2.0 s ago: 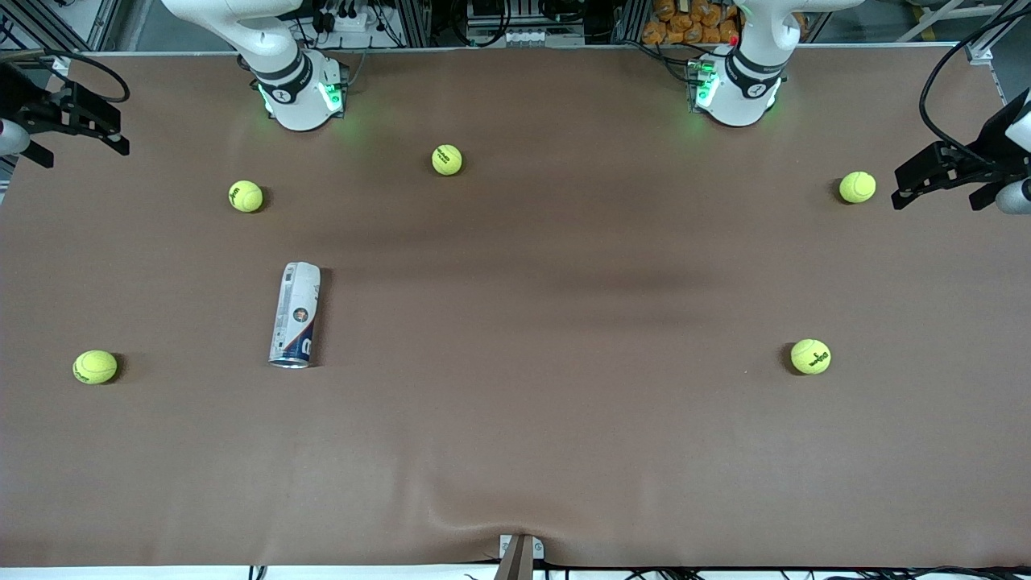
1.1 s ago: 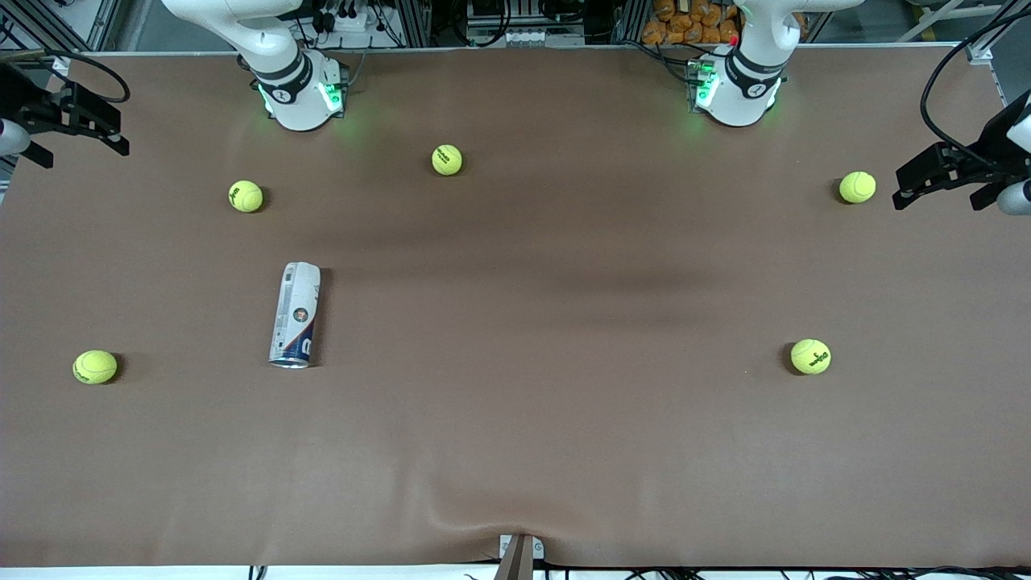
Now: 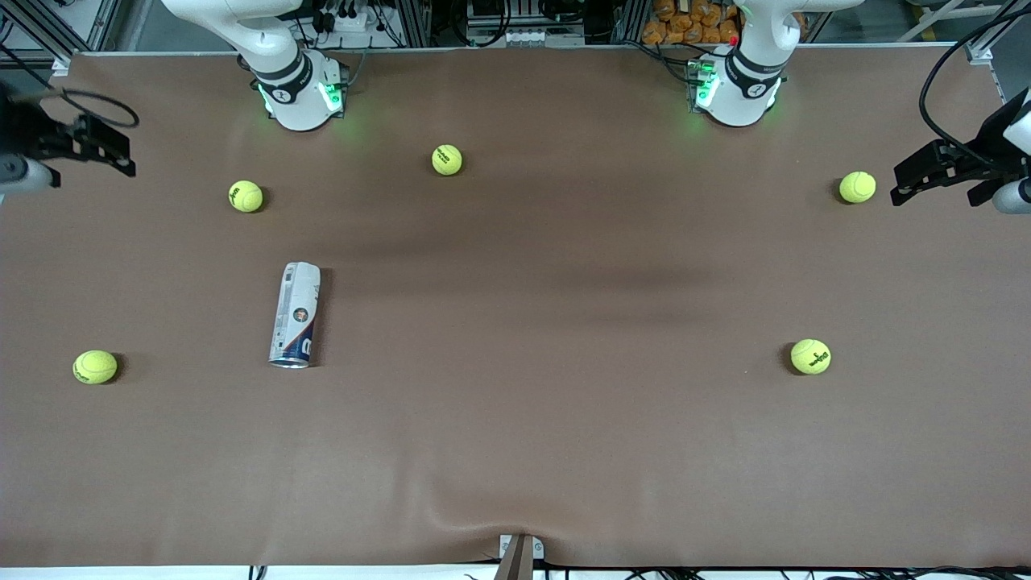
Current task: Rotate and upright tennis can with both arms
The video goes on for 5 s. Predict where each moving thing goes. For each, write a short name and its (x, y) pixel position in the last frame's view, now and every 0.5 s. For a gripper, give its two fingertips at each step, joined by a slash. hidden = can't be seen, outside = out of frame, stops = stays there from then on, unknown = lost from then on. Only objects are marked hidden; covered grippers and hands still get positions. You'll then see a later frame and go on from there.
white and blue tennis can: (295, 314) (295, 314) (295, 314) (295, 314) (295, 314) (295, 314) (295, 314) (297, 315) (309, 319) (359, 321) (434, 295)
robot's right gripper: (63, 182)/(132, 172) (125, 256)/(184, 247) (189, 291)/(239, 282) (220, 304)/(266, 296) (249, 315)/(292, 310) (263, 311)/(305, 308) (271, 311)/(312, 308) (275, 313)/(313, 311) (283, 316)/(317, 313) (337, 326)/(372, 316) (417, 305)/(443, 282)

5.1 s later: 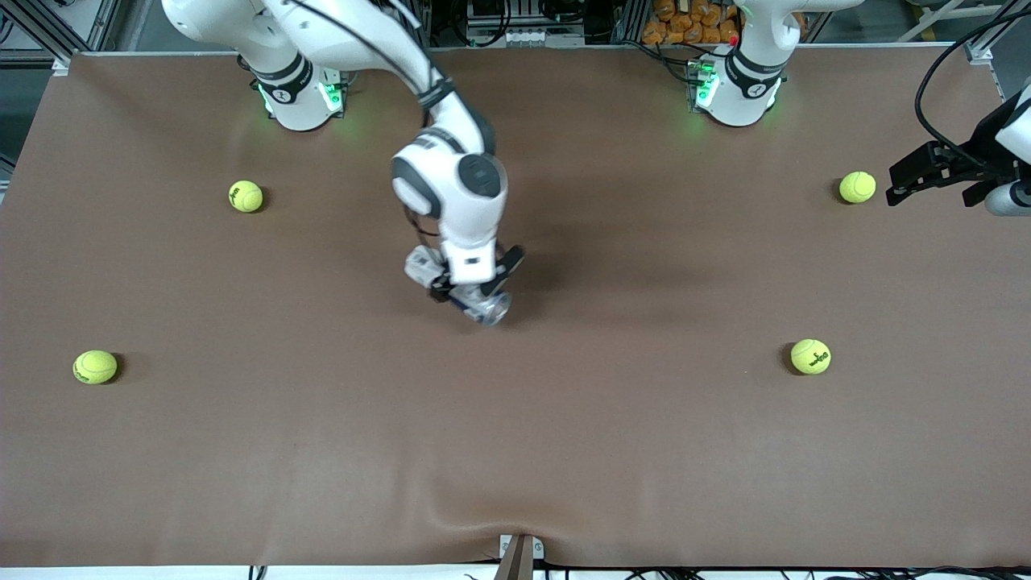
white and blue tennis can: (457, 285) (501, 276) (517, 279) stops
robot's left gripper: (892, 200)/(963, 200) (892, 202)/(962, 202) (894, 204)/(961, 203) (877, 209)/(938, 210) (817, 241)/(853, 243) (769, 257)/(791, 254) (713, 260)/(728, 264) (680, 267)/(685, 271) (639, 270)/(646, 274) (612, 270)/(618, 276) (584, 268)/(591, 273)
robot's right gripper: (442, 298)/(464, 274) (500, 294)/(503, 266) (514, 296)/(514, 263) (453, 252)/(470, 214) (174, 252)/(243, 224) (69, 262)/(154, 247) outside/(45, 242) (3, 205)/(68, 208) (34, 195)/(97, 199) stops

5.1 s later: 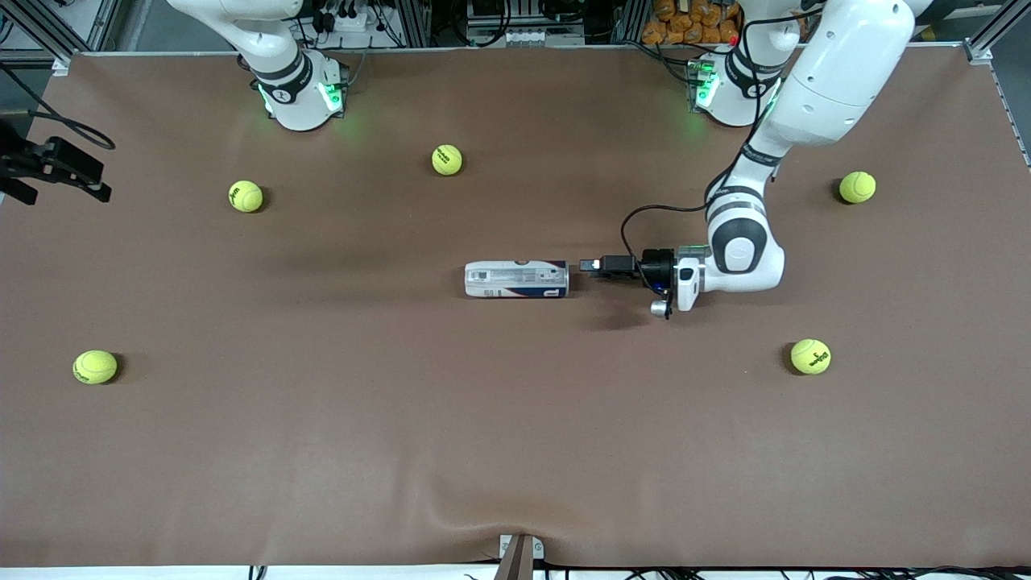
white and blue tennis can: (517, 280) (517, 280) (517, 281) (516, 282) (511, 283) (498, 280) (499, 267) (514, 267) (517, 253) (522, 243) (525, 238)
robot's left gripper: (580, 267)/(588, 272) (567, 271)/(576, 275) (551, 277)/(559, 282) (551, 282)/(553, 284) (549, 287)/(549, 287) (533, 283)/(534, 283) (523, 270)/(524, 269) (515, 265)/(518, 264) (506, 241)/(508, 241) stops

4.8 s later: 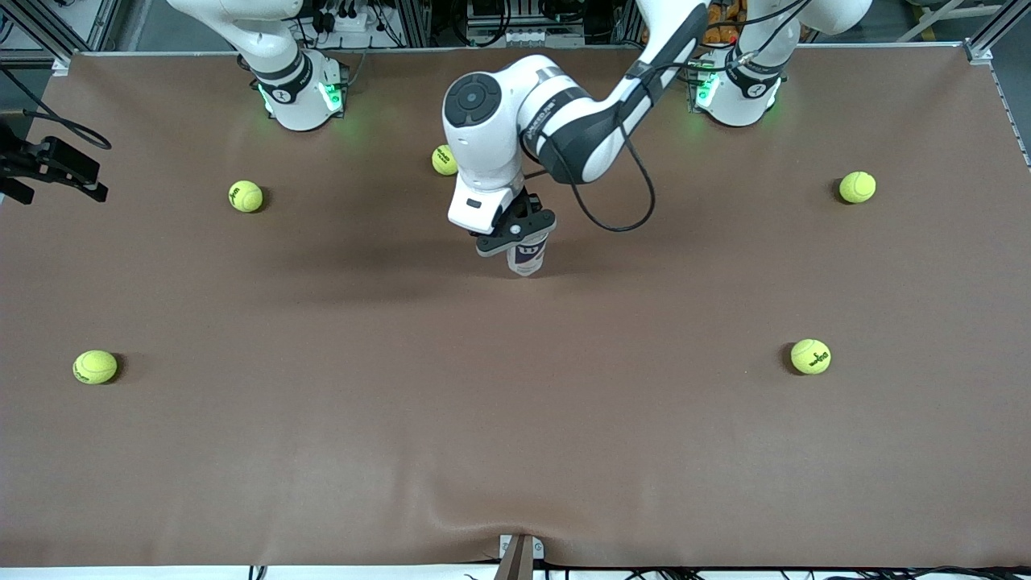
robot's left gripper: (507, 237)/(510, 236) (508, 239)/(510, 238) (509, 241)/(512, 240) (502, 246)/(521, 237) (496, 239)/(523, 228) (497, 232)/(543, 210) (570, 250)/(623, 227) (658, 269)/(720, 254) (747, 290)/(812, 281) (837, 298)/(904, 289) (841, 199)/(909, 192)

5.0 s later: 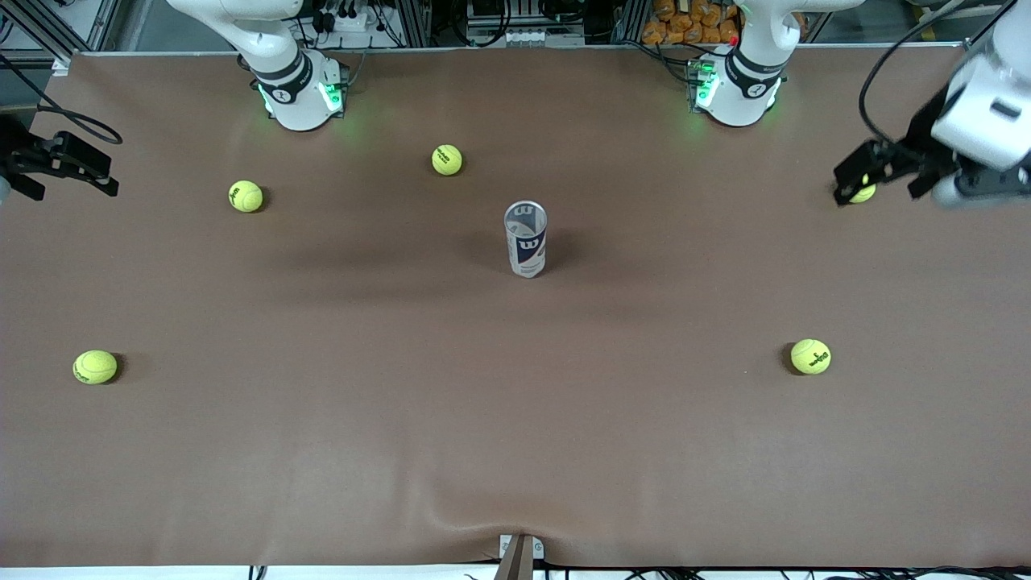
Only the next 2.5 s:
robot's left gripper: (841, 200)/(909, 193) (897, 200)/(965, 192) (909, 211)/(982, 203) (899, 219)/(971, 211) (887, 217)/(957, 213) (886, 217)/(955, 214)

